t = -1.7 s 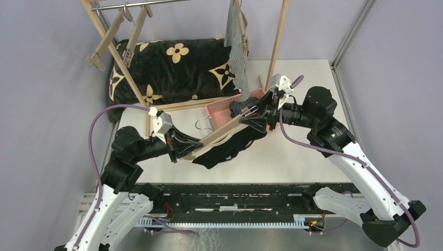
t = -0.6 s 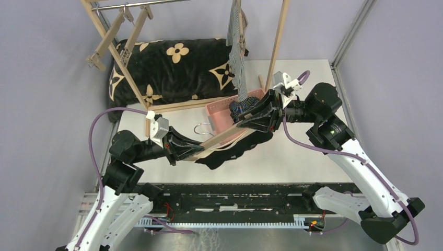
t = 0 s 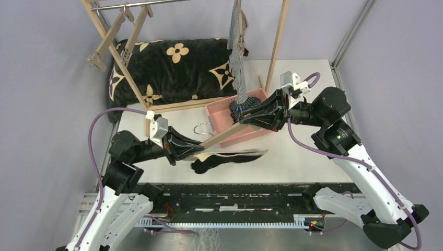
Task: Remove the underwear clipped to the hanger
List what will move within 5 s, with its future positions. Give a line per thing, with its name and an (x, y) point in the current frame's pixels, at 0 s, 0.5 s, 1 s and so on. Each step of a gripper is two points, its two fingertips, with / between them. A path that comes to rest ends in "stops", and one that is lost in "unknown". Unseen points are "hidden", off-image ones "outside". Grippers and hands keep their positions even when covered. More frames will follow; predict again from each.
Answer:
wooden clip hanger: (221, 136) (221, 129) (221, 123) (221, 118) (221, 118) (222, 117) stops
black underwear with cream waistband: (227, 159) (222, 160) (217, 162) (213, 163) (213, 162) (218, 161) (224, 159) (225, 157) stops
robot's left gripper: (204, 144)/(204, 144) (203, 140)/(203, 140) (207, 135)/(207, 135) (208, 130)/(208, 130) (208, 131)/(208, 131) (211, 130)/(211, 130) (213, 130)/(213, 130) (212, 130)/(212, 130) (211, 126)/(212, 132) (207, 124)/(212, 137) (209, 128)/(213, 141)
robot's right gripper: (242, 116)/(242, 115) (241, 118)/(247, 99) (235, 116)/(239, 101) (235, 113)/(238, 97) (233, 108)/(234, 97) (229, 111)/(230, 98) (222, 109)/(222, 101) (223, 107)/(223, 107) (223, 108)/(223, 107) stops

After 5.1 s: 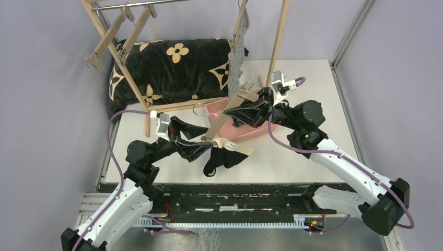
wooden clip hanger: (226, 115) (225, 113) (225, 112) (225, 111) (224, 110) (218, 99) (186, 77) (181, 59) (174, 45) (163, 39) (160, 31)
black underwear with cream waistband: (226, 155) (225, 162) (223, 169) (223, 170) (223, 170) (223, 170) (223, 170) (223, 170) (222, 170) (216, 169) (221, 145)
robot's left gripper: (209, 129)/(213, 143) (210, 132)/(213, 144) (211, 134)/(212, 139) (210, 121)/(214, 136) (215, 127)/(215, 128) (212, 123)/(212, 123) (181, 98)/(181, 98) (178, 86)/(178, 86) (170, 64)/(170, 64) (162, 57)/(162, 57) (158, 43)/(158, 43)
robot's right gripper: (225, 108)/(225, 107) (224, 104)/(224, 104) (224, 104)/(224, 103) (224, 104)/(224, 103) (222, 105)/(222, 104) (223, 112)/(227, 96) (217, 154)/(223, 140) (225, 181)/(232, 167) (219, 188)/(226, 175) (218, 180)/(218, 180) (221, 138)/(221, 138)

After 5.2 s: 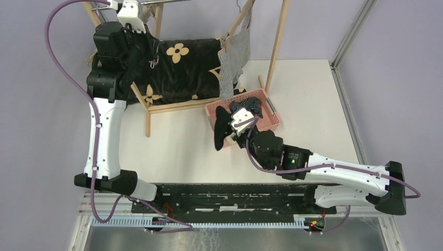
black underwear with cream waistband: (227, 128) (242, 107) (236, 112) (234, 116) (234, 116) (234, 117) (233, 123) stops
grey striped underwear: (234, 57) (234, 56) (234, 56) (233, 55) (233, 55) (233, 55) (233, 55) (233, 54) (234, 53) (237, 49) (243, 42)
robot's left gripper: (157, 40)/(157, 40) (161, 38)/(161, 38) (161, 35)/(164, 35) (149, 34)/(166, 33) (120, 28)/(145, 27) (123, 30)/(148, 31) (147, 23)/(169, 32) (210, 21)/(227, 30) (216, 17)/(234, 24) (224, 18)/(233, 22) (229, 22)/(236, 25)
robot's right gripper: (233, 121)/(233, 121) (254, 94)/(254, 94) (243, 97)/(243, 97) (235, 104)/(241, 100) (231, 103)/(245, 96) (239, 101)/(246, 98) (236, 100)/(246, 95) (235, 100)/(245, 95) (234, 103)/(244, 97) stops

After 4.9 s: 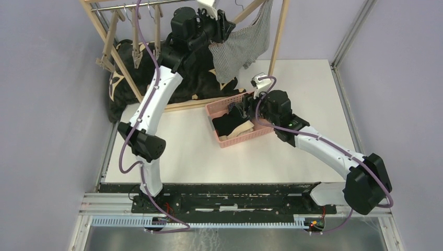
wooden clip hanger: (242, 15) (241, 15) (233, 16) (223, 26) (207, 44) (197, 78) (218, 116) (221, 124) (222, 124) (220, 120) (215, 104)
grey striped underwear: (241, 43) (257, 33) (252, 33) (242, 43) (228, 55) (221, 89) (240, 122) (253, 142) (243, 133) (252, 157) (255, 164)
robot's left gripper: (229, 22)/(235, 25) (237, 27)/(238, 28) (227, 30)/(228, 30) (215, 38)/(216, 39) (199, 62)/(200, 62) (179, 98)/(181, 99) (202, 131)/(203, 132) (203, 137)/(204, 138) (205, 136)/(205, 137) (205, 134)/(205, 136) (199, 116)/(199, 117)
robot's right gripper: (237, 103)/(247, 98) (237, 103)/(248, 97) (238, 105)/(248, 99) (237, 106)/(247, 100) (239, 105)/(251, 98) (247, 93)/(263, 79) (246, 108)/(256, 83) (237, 119)/(239, 96) (236, 119)/(237, 100) (238, 116)/(239, 98) (243, 122)/(253, 110)

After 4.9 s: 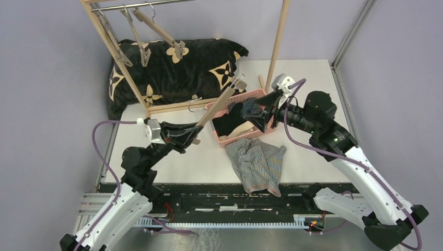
wooden clip hanger: (217, 106) (209, 96) (211, 93) (222, 94) (233, 85) (236, 71) (234, 60) (229, 41) (216, 21) (220, 18) (214, 22)
grey striped underwear: (255, 164) (255, 164) (255, 164) (254, 164) (247, 159) (249, 119) (252, 105) (251, 110) stops
robot's left gripper: (201, 123)/(202, 124) (198, 108)/(199, 108) (197, 108)/(198, 108) (212, 106)/(213, 107) (227, 97)/(228, 98) (226, 81)/(227, 82) (227, 76)/(228, 76) (222, 57)/(223, 58) (208, 40)/(210, 40) (215, 37)/(217, 37) (209, 40)/(211, 40)
robot's right gripper: (245, 115)/(254, 100) (247, 146)/(256, 139) (246, 167)/(256, 162) (250, 171)/(253, 169) (244, 158)/(244, 158) (254, 110)/(254, 110) (253, 84)/(253, 84) (249, 102)/(253, 102) (249, 104)/(261, 102) stops

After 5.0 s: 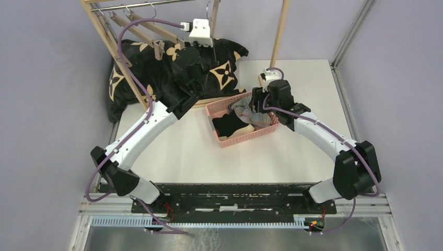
wooden clip hanger: (160, 30) (160, 30) (159, 30) (157, 30) (155, 31) (154, 32) (154, 31) (152, 32) (150, 31) stops
wooden clip hanger: (214, 22) (211, 20) (207, 17) (198, 14) (197, 18) (197, 19) (198, 18) (199, 19) (200, 22) (199, 24) (198, 26)
robot's left gripper: (210, 40)/(212, 40) (203, 30)/(205, 30) (206, 31)/(207, 31) (197, 28)/(198, 28) (199, 34)/(200, 34) (197, 35)/(199, 35) (198, 30)/(199, 30) (196, 36)/(202, 36) (184, 42)/(204, 42) (170, 36)/(196, 38) (148, 68)/(173, 72)
robot's right gripper: (250, 104)/(262, 102) (249, 106)/(260, 104) (249, 107)/(260, 105) (249, 107)/(260, 105) (249, 107)/(260, 105) (250, 107)/(260, 105) (251, 108)/(262, 106) (251, 107)/(262, 105) (250, 108)/(261, 106) (251, 110)/(262, 107) (282, 102)/(303, 102)

